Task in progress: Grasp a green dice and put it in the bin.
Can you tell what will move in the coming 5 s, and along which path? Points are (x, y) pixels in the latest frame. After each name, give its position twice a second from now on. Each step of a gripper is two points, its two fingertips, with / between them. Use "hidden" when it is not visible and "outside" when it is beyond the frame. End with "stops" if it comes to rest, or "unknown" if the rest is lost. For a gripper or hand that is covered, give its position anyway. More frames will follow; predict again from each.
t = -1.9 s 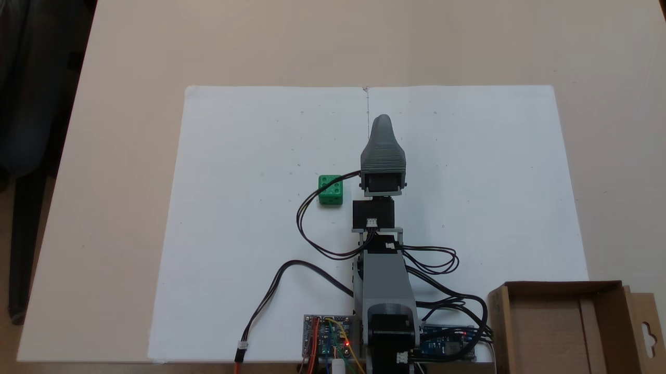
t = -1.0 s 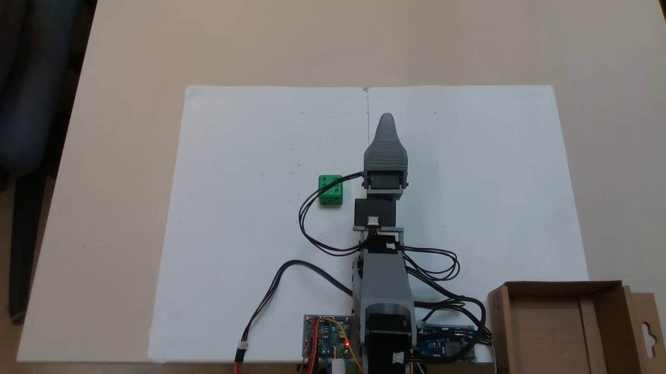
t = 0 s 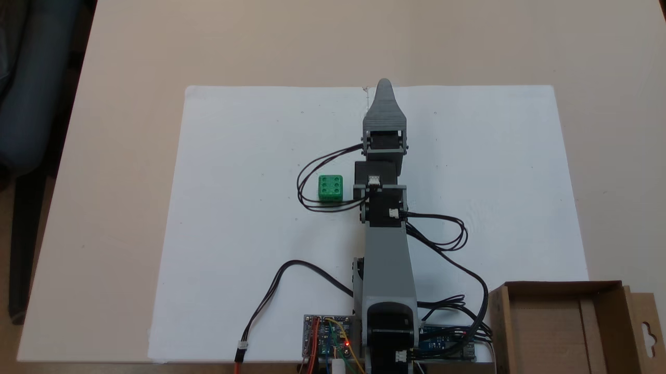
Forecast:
gripper: (385, 64)/(381, 85) (357, 61)/(357, 97) (355, 120)/(349, 161) (352, 148)/(346, 187) (327, 126)/(323, 164) (322, 126)/(317, 163) (320, 131)/(315, 167) (321, 136)/(315, 171) (322, 140)/(316, 175) (322, 146)/(317, 180) (322, 154)/(318, 186)

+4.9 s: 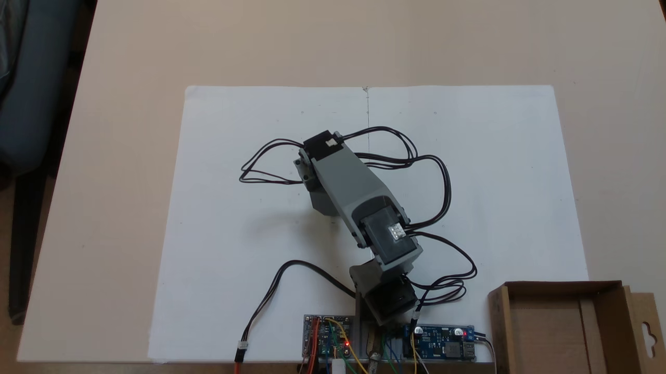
gripper: (322, 153)/(318, 186) (322, 163)/(318, 187) (327, 160)/(323, 177) (333, 109)/(331, 129) (437, 83)/(430, 102) (619, 231)/(594, 241) (625, 310)/(598, 312) (626, 320)/(600, 320) (665, 314)/(612, 315) (622, 74)/(581, 107) outside/(426, 23)

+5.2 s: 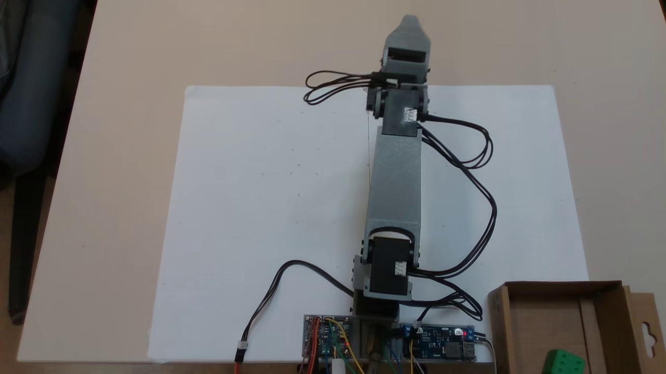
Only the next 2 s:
gripper: outside/(393, 40) (397, 43)/(389, 75) (390, 98)/(384, 122) (390, 120)/(383, 136) (395, 127)/(388, 126)

